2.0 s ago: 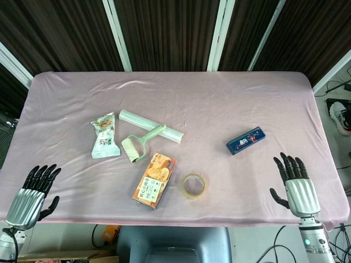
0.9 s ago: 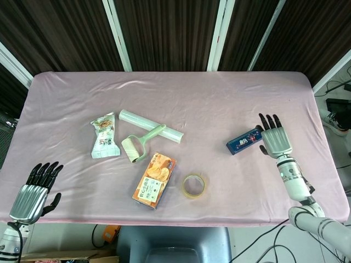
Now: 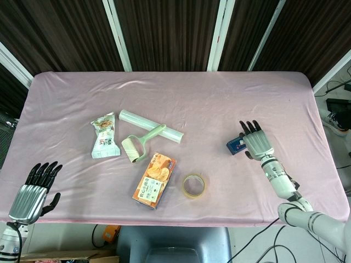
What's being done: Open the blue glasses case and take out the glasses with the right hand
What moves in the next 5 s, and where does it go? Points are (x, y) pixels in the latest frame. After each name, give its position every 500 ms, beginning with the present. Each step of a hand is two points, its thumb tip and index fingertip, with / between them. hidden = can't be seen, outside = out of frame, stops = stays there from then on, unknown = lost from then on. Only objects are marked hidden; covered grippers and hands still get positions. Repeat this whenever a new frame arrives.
blue glasses case: (246, 140) (246, 140) (246, 140) (246, 140) (246, 139) (247, 136) (243, 134) (243, 134) (242, 134) (240, 136) (220, 150)
wire-framed glasses: hidden hidden hidden hidden hidden hidden (247, 139) (247, 139) (247, 140) (245, 141) (227, 155)
right robot hand: (246, 152)/(240, 134) (241, 152)/(236, 136) (238, 151)/(233, 135) (237, 150)/(233, 135) (240, 147)/(233, 134) (237, 137)/(231, 125) (232, 135)/(225, 115) (240, 155)/(233, 132) (245, 164)/(237, 144) (238, 164)/(231, 146) (228, 182)/(217, 164)

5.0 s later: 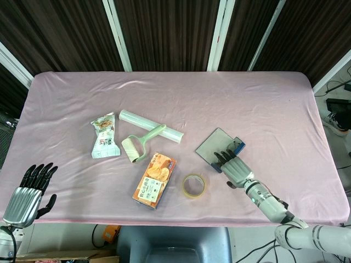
blue glasses case: (220, 150) (222, 167) (233, 174) (244, 170) (246, 168) (247, 168) (247, 168) (247, 168) (241, 161) (238, 159) (237, 161)
wire-framed glasses: (227, 155) (231, 167) (238, 166) (242, 161) (242, 160) (242, 159) (242, 159) (242, 160) (238, 152) (234, 153) (235, 165)
right robot hand: (228, 182)/(217, 164) (246, 201)/(231, 183) (264, 194)/(253, 175) (266, 172)/(258, 156) (260, 161)/(254, 144) (250, 156)/(246, 141) (244, 156)/(240, 144) (243, 156)/(239, 144) (240, 148)/(236, 135) (234, 152)/(229, 138) (233, 153)/(228, 140)

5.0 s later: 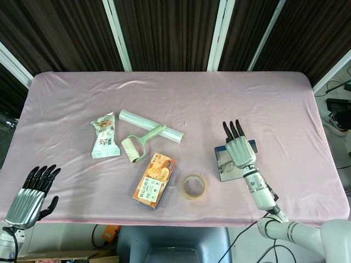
blue glasses case: (237, 161) (245, 150) (253, 140) (249, 140) stops
wire-framed glasses: (235, 165) (239, 172) (240, 174) (240, 174) (240, 174) (240, 174) (240, 174) (240, 174) (241, 175) (239, 173) (220, 161)
right robot hand: (233, 153)/(228, 140) (241, 143)/(237, 129) (251, 133)/(248, 118) (239, 136)/(234, 116) (242, 172)/(235, 157) (242, 174)/(236, 160) (242, 174)/(236, 162) (241, 174)/(236, 163) (240, 173)/(237, 164) (239, 170)/(236, 162) (219, 160)/(216, 151)

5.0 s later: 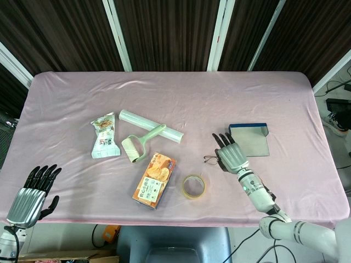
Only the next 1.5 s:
wire-framed glasses: (220, 161) (199, 155) (196, 155) (196, 155)
right robot hand: (219, 160)/(216, 151) (199, 155)/(197, 145) (191, 152)/(187, 140) (238, 168)/(235, 144)

